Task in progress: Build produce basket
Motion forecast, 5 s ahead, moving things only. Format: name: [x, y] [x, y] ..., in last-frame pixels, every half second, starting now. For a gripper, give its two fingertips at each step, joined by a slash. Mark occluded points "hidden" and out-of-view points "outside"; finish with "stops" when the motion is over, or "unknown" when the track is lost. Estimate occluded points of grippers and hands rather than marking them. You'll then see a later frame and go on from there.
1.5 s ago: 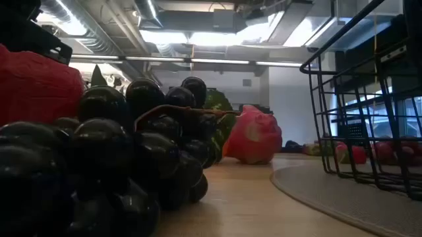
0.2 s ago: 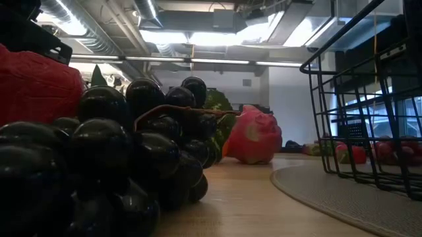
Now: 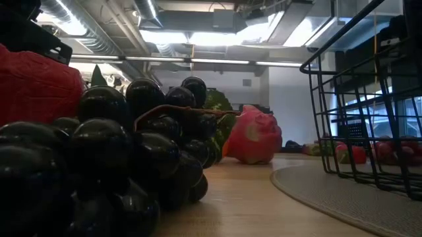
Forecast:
robot's left gripper: [57, 42]/[57, 42] [57, 42]/[57, 42] [72, 4]/[72, 4] outside [82, 5]/[82, 5] [78, 21]/[78, 21] [81, 22]/[81, 22] [87, 32]/[91, 29] [131, 22]/[136, 17] [173, 43]/[177, 37] [218, 72]/[223, 66]
robot's right gripper: [398, 20]/[398, 20] [397, 18]/[397, 18] [370, 33]/[370, 33] [368, 34]/[368, 34] [369, 1]/[369, 1] [355, 0]/[355, 0] [343, 5]/[343, 5] [337, 15]/[337, 15] [326, 32]/[326, 32] [324, 35]/[324, 35] [322, 39]/[322, 39]

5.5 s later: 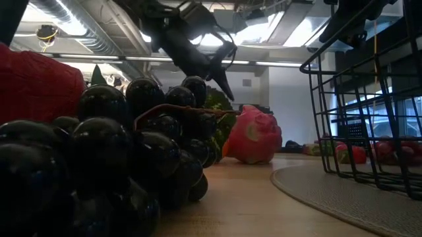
pink dragon fruit: [253, 135] [253, 135] [253, 135] [253, 135] [255, 136] [255, 136] [255, 135] [255, 134] [256, 130] [256, 117] [255, 91]
robot's left gripper: [229, 106]/[235, 101] [236, 117]/[241, 112] [241, 127]/[247, 122] [241, 128]/[246, 123] [243, 134]/[248, 129] [244, 133]/[250, 128] [248, 130]/[248, 130] [254, 123]/[254, 123] [273, 89]/[273, 89] [280, 58]/[280, 58] [273, 41]/[273, 41]

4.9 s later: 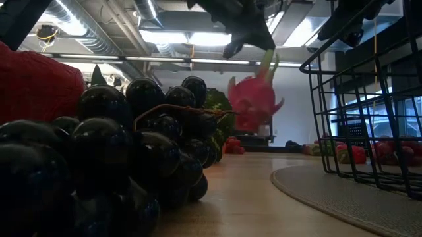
pink dragon fruit: [255, 99] [258, 59] [275, 29] [303, 9] [359, 1] [384, 34] [384, 78] [387, 111] [388, 117] [386, 120] [384, 121]
robot's left gripper: [275, 45]/[275, 45] [276, 4]/[276, 4] outside outside outside outside outside [413, 3]/[413, 3] [408, 10]/[410, 8] [381, 35]/[393, 22] [371, 32]/[382, 21]
robot's right gripper: [320, 37]/[320, 37] [316, 40]/[316, 40] [320, 29]/[320, 29] outside outside outside outside outside outside stops

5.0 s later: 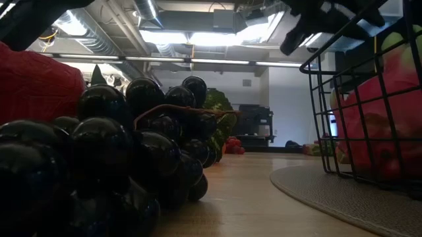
robot's left gripper: [371, 32]/[382, 21] outside outside outside outside outside outside outside outside outside [39, 27]/outside

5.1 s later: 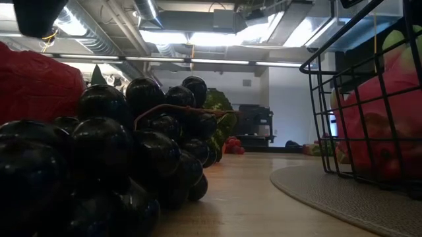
red bell pepper: [35, 95] [33, 96] [33, 97] [35, 96] [30, 97] [30, 96] [64, 50] hidden hidden hidden hidden
robot's left gripper: [40, 41]/outside [47, 88]/[8, 63] [53, 112]/[15, 103] [82, 106]/[61, 101] [55, 109]/[20, 98] [54, 113]/[36, 108] [99, 56]/[94, 34] outside outside outside outside

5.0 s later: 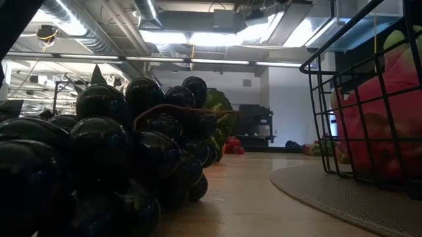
red bell pepper: hidden [397, 34] [397, 37] [398, 39] [397, 39] [396, 40] [391, 42] [388, 43] hidden hidden hidden
robot's left gripper: outside [417, 11]/outside [411, 36]/outside [406, 39]/outside [403, 42]/outside [402, 43]/outside [391, 49]/outside [388, 50]/outside [369, 65]/outside [353, 22]/outside [271, 22]/outside

